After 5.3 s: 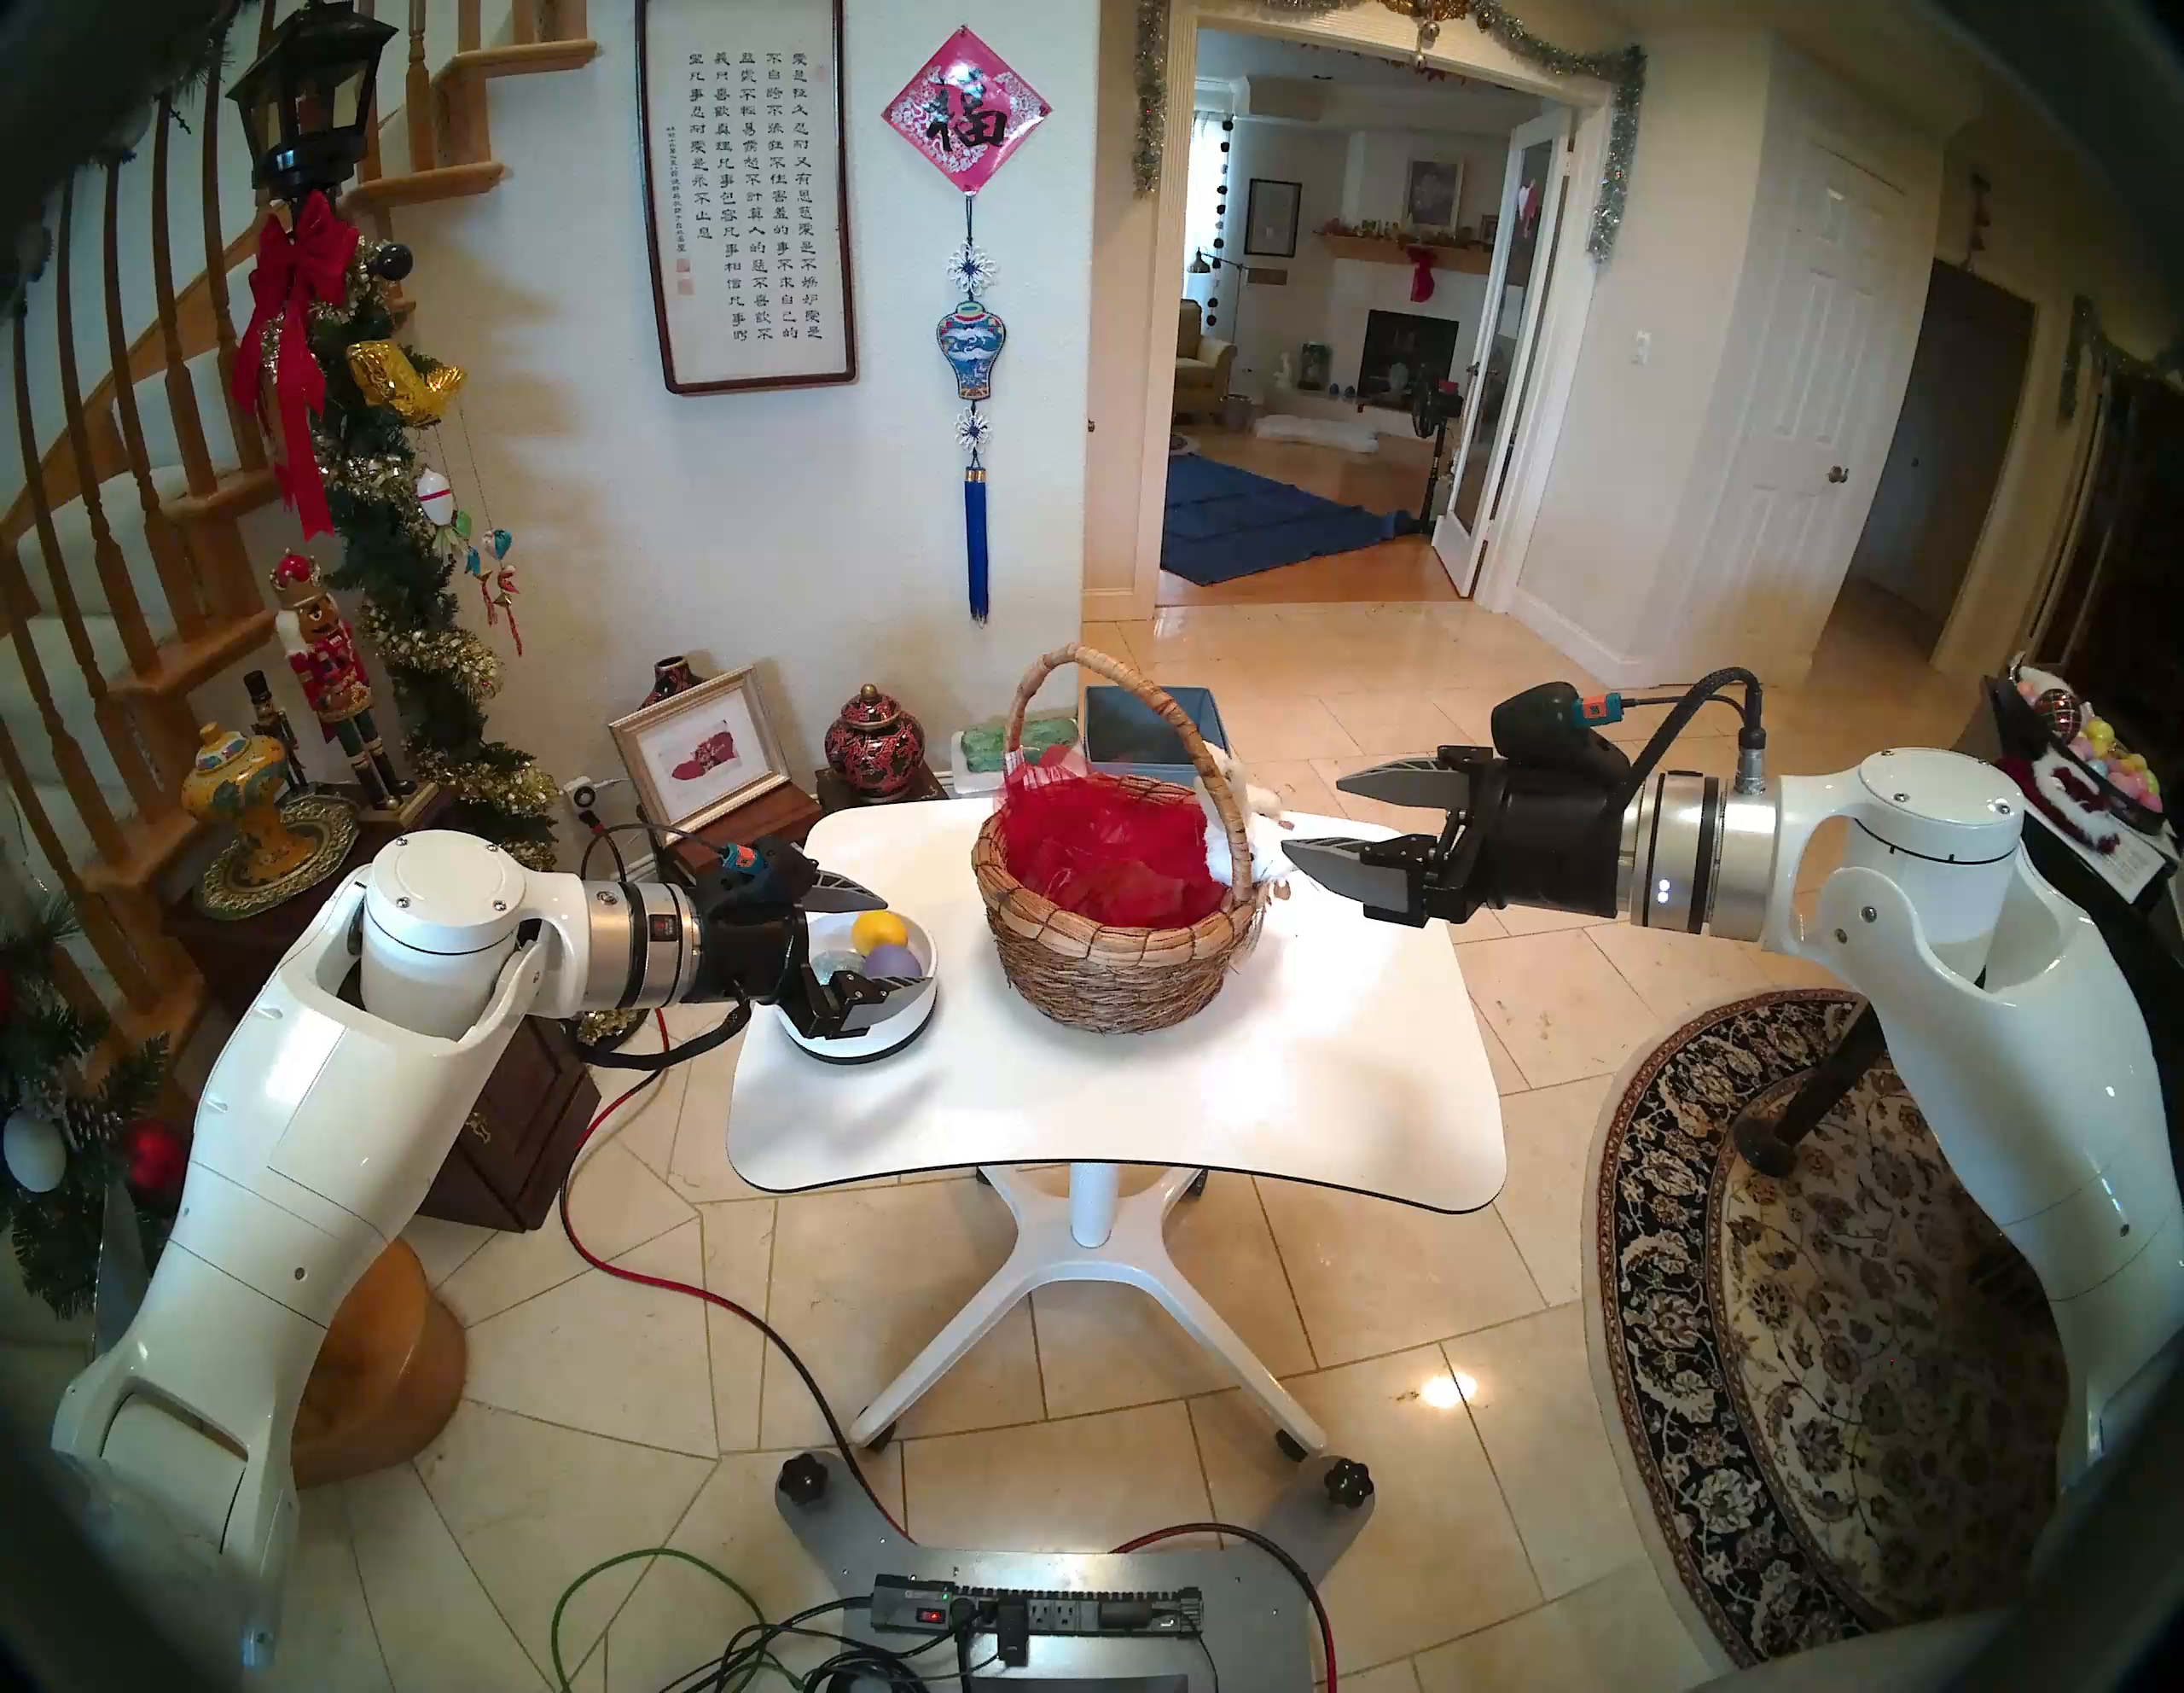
purple easter egg: [891, 969] [891, 969] [891, 969] [891, 969] [891, 969] [891, 969] [891, 965] [891, 960] [892, 949] [902, 916] [927, 877]
robot's left gripper: [840, 904]/[881, 981] [844, 914]/[883, 989] [843, 919]/[882, 993] [841, 918]/[881, 992] [846, 923]/[885, 998] [839, 926]/[877, 1004] [840, 932]/[874, 1003] [846, 945]/[868, 991] [845, 936]/[863, 971] [853, 903]/[869, 934] [874, 859]/[891, 890]

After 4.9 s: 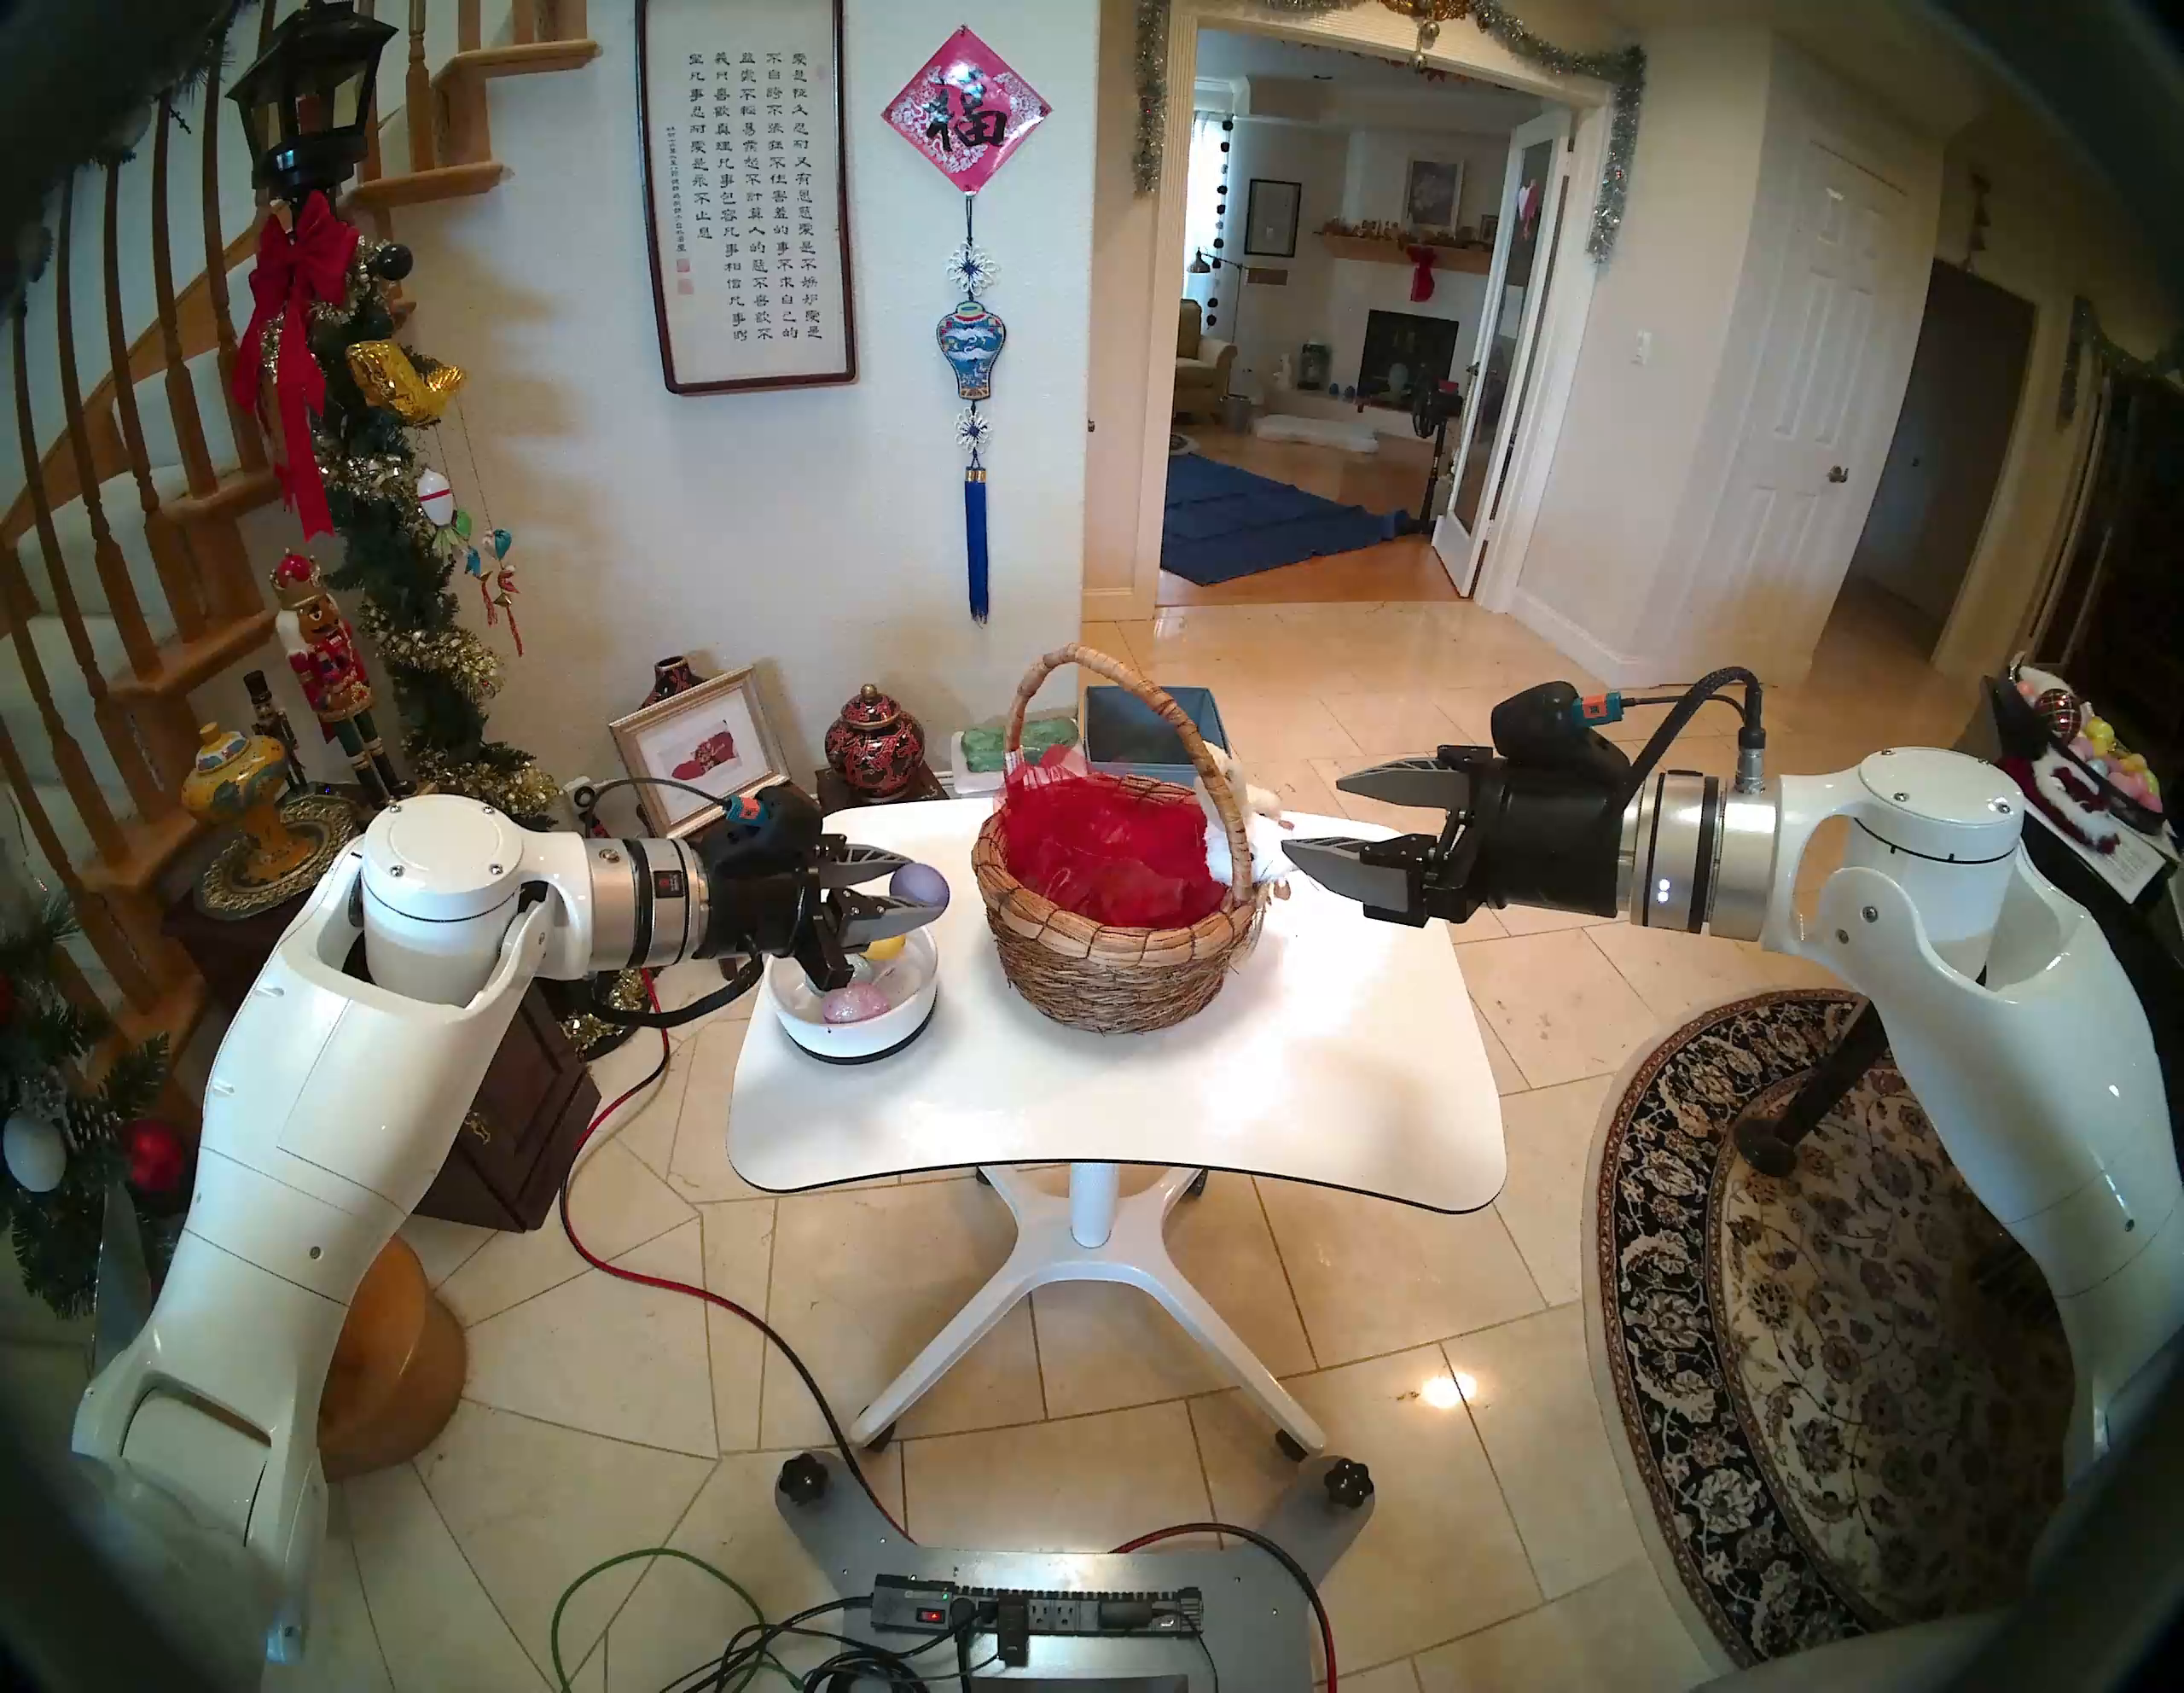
purple easter egg: [918, 891] [962, 823] [1011, 806] [1052, 793] [1080, 787] [1101, 790] [1095, 829] stops
robot's left gripper: [869, 874]/[885, 904] [913, 810]/[931, 840] [969, 791]/[987, 820] [1006, 772]/[1023, 799] [1035, 733]/[1052, 760] [1060, 778]/[1075, 806] [1055, 809]/[1070, 838] [1039, 792]/[1074, 864] [1028, 776]/[1065, 846] [1017, 757]/[1056, 826] [996, 741]/[1037, 805]

